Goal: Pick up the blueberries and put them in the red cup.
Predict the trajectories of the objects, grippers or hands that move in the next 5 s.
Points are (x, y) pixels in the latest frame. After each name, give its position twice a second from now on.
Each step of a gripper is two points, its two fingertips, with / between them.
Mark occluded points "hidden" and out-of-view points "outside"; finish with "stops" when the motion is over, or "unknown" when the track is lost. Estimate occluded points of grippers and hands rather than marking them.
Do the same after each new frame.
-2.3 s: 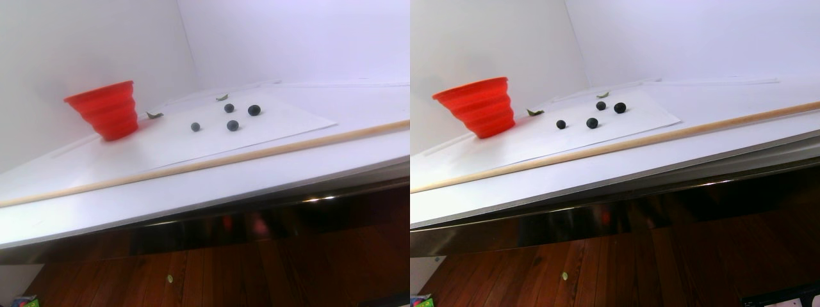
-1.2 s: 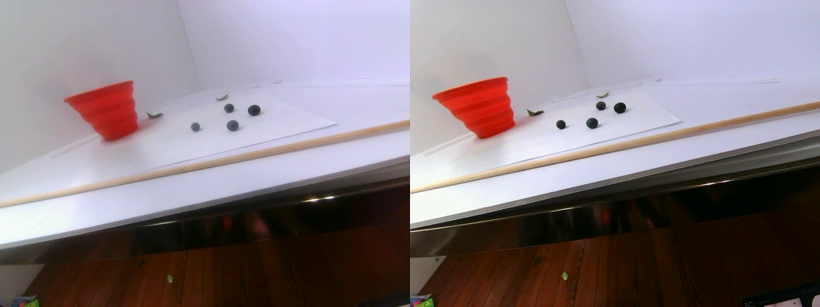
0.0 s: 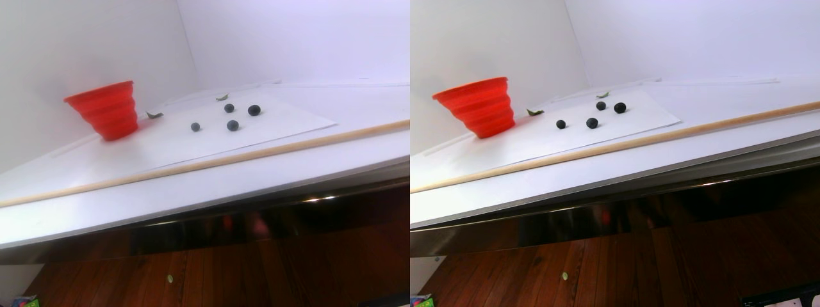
black gripper with pink fingertips: outside outside outside outside outside outside outside (206, 28)/(237, 23) (208, 47)/(237, 44) (208, 56)/(235, 52) (208, 69)/(234, 64)

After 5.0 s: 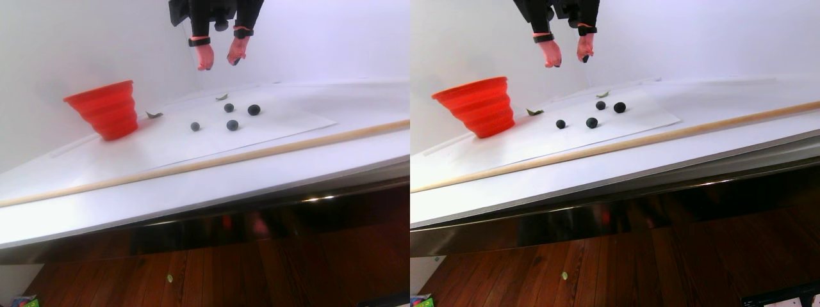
black gripper with pink fingertips: (208, 69)/(234, 64) (209, 79)/(233, 72) (212, 94)/(235, 87) (215, 114)/(239, 106) (217, 120)/(242, 112) (219, 123)/(242, 116) (219, 128)/(242, 120) (218, 133)/(240, 126) (221, 133)/(240, 126) (222, 132)/(240, 125) (215, 124)/(234, 116)

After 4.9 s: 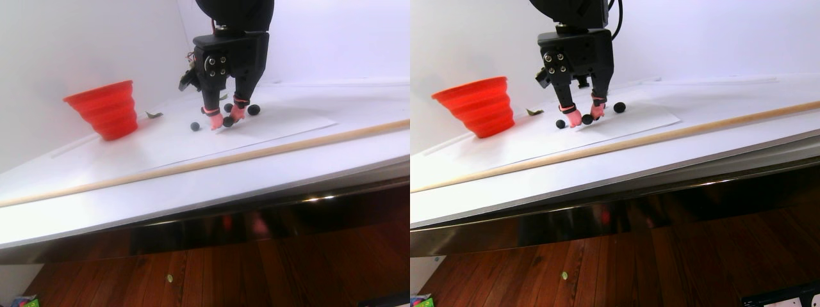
blueberry: (228, 122) (214, 102) (196, 86) (173, 72) (147, 56) (126, 52) (110, 55) hidden hidden hidden hidden
black gripper with pink fingertips: (218, 128)/(237, 120) (205, 107)/(222, 101) (187, 91)/(205, 84) (164, 75)/(181, 72) (138, 59)/(155, 56) (117, 54)/(134, 52) (101, 57)/(119, 55) (93, 60)/(113, 59) (88, 64)/(111, 63) (83, 68)/(110, 67) (91, 69)/(118, 68)

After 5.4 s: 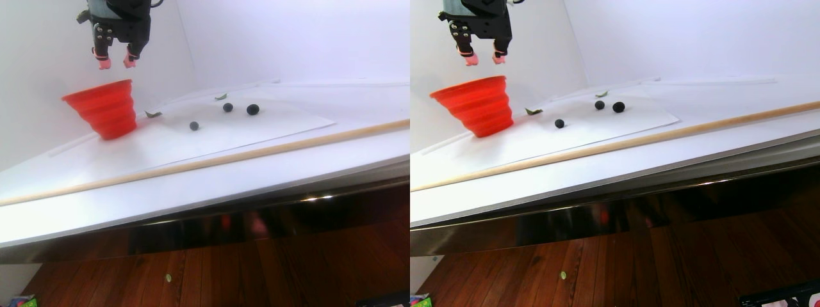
black gripper with pink fingertips: (105, 68)/(129, 67) (123, 72)/(145, 69) (135, 75)/(157, 71) (146, 82)/(168, 76) (157, 90)/(178, 83) (167, 98)/(188, 89) (174, 109)/(194, 100) (177, 120)/(197, 111) (179, 128)/(200, 118) (182, 132)/(201, 123) (185, 133)/(200, 124)

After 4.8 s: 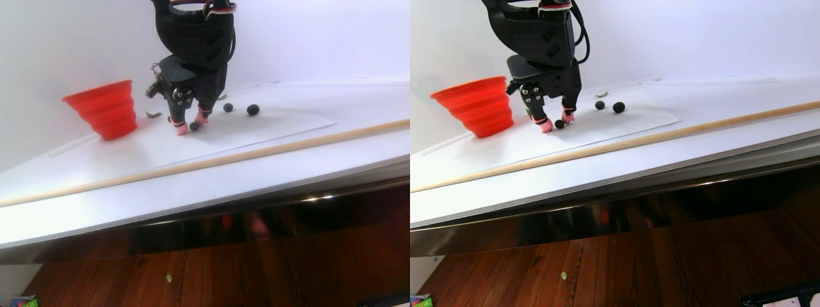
blueberry: (195, 127) (195, 127) (195, 127) (194, 128) (191, 121) (186, 110) (169, 95) (152, 80) (135, 70) (119, 56) (109, 59)
black gripper with pink fingertips: (184, 133)/(200, 124) (186, 133)/(201, 124) (186, 134)/(201, 124) (186, 134)/(201, 126) (183, 127)/(198, 119) (178, 115)/(193, 107) (161, 100)/(177, 94) (144, 84)/(160, 80) (127, 73)/(143, 70) (111, 57)/(127, 56) (100, 61)/(117, 59)

